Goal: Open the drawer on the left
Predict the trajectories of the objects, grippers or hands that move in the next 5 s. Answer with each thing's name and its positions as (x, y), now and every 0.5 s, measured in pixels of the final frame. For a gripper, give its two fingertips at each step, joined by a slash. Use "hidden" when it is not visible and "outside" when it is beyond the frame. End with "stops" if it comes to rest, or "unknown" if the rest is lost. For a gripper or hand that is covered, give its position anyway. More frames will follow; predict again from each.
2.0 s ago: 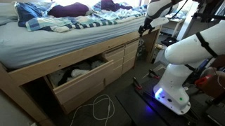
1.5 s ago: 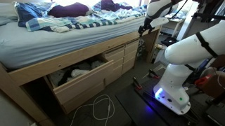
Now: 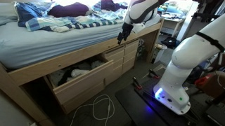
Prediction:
gripper: (124, 40)/(119, 44) (110, 52)/(105, 57) (103, 58)/(99, 63) (104, 58)/(99, 63) (101, 61)/(95, 65) (102, 61)/(95, 66) (100, 63)/(94, 67) (97, 64)/(91, 69) (98, 64)/(91, 68) (96, 67)/(91, 69) (91, 66)/(91, 66)

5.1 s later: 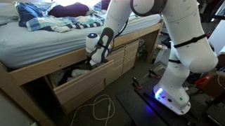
wide wooden drawer with clothes: (81, 75) (81, 75) (82, 76) (83, 78) (85, 80) (86, 82) (88, 84) stops
gripper: (91, 66)/(91, 66) (92, 69)/(92, 69) (92, 70)/(92, 70) (92, 74)/(92, 74) (94, 77)/(94, 77) (94, 80)/(94, 80) (97, 82)/(97, 82) (101, 82)/(101, 82) (97, 76)/(97, 76) (92, 67)/(92, 67) (89, 60)/(88, 62)

